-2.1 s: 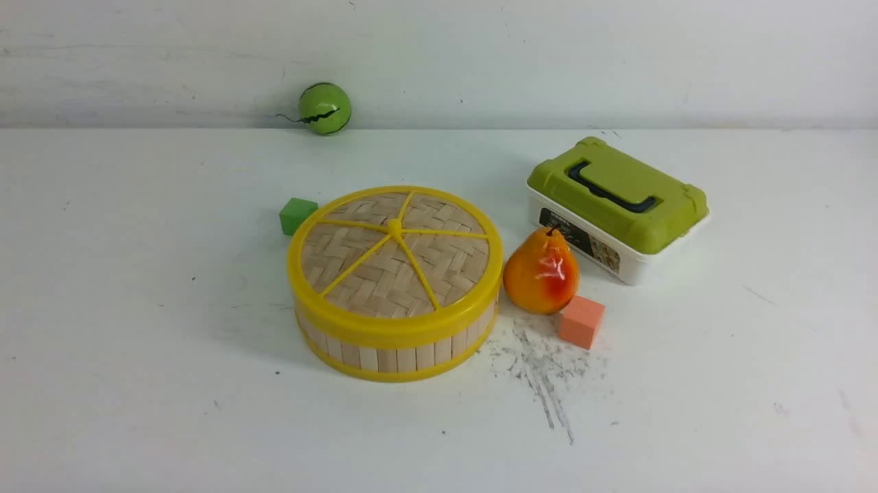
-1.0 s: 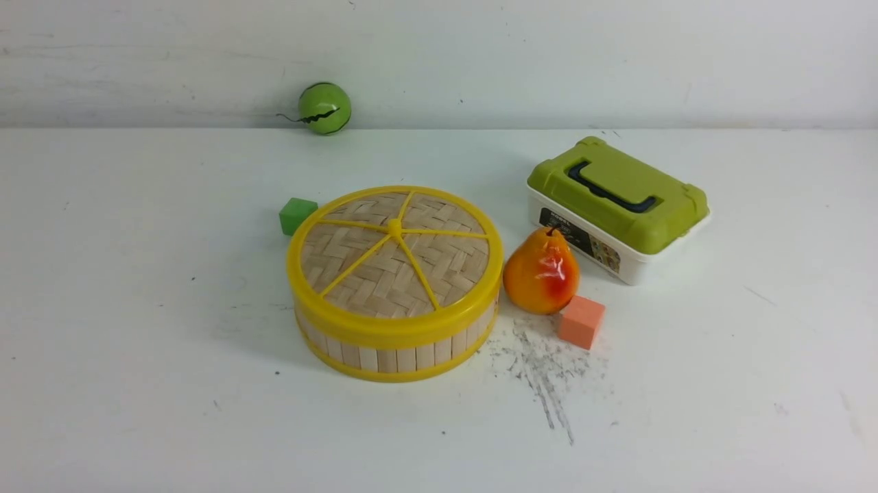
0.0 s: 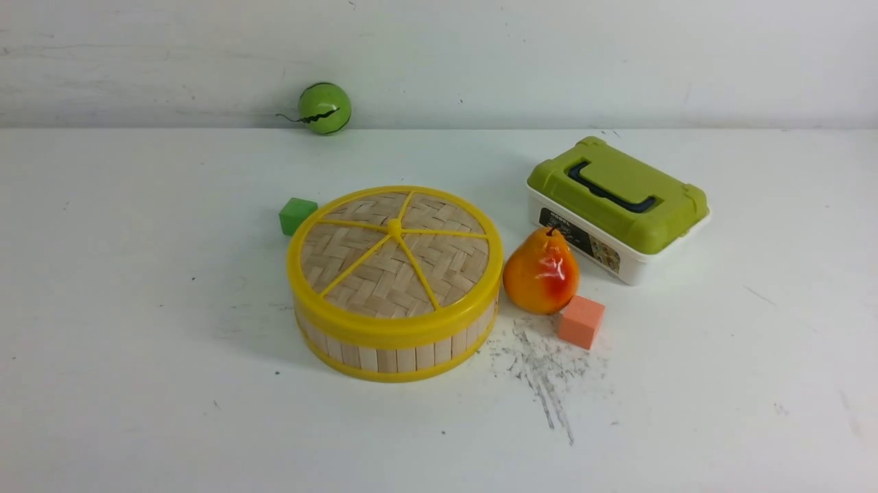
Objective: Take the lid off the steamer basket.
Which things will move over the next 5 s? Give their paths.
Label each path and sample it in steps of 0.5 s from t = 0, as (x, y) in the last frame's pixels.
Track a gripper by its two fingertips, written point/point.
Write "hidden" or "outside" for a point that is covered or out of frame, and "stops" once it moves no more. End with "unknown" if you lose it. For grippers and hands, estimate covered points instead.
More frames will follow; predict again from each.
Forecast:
yellow-rimmed woven steamer lid: (395, 259) (395, 259) (395, 259) (395, 259) (395, 259) (395, 259) (395, 259) (334, 215) (180, 105) (132, 235) (172, 301)
robot's left gripper: outside outside (74, 302)/(74, 302) (271, 248)/(271, 248) (367, 193)/(371, 194) (384, 220)/(424, 228) (390, 233)/(408, 237) (390, 220)/(402, 222) (187, 24)/(203, 26) (129, 244)/(142, 242) (152, 274)/(179, 267)

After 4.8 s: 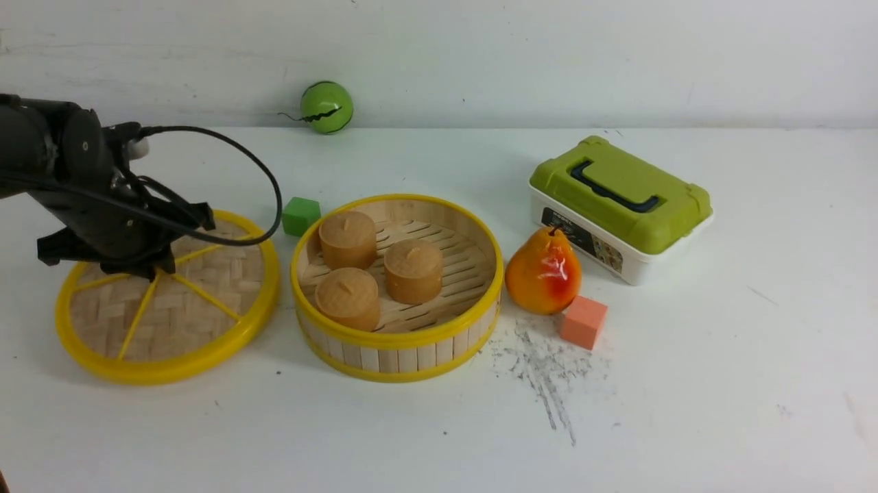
yellow-rimmed woven steamer lid: (167, 294) (178, 309) stops
robot's left gripper: (157, 268)/(169, 265) (154, 271)/(186, 262) (96, 26)/(96, 26) (15, 285)/(15, 285) (99, 464)/(99, 464) outside outside outside stops

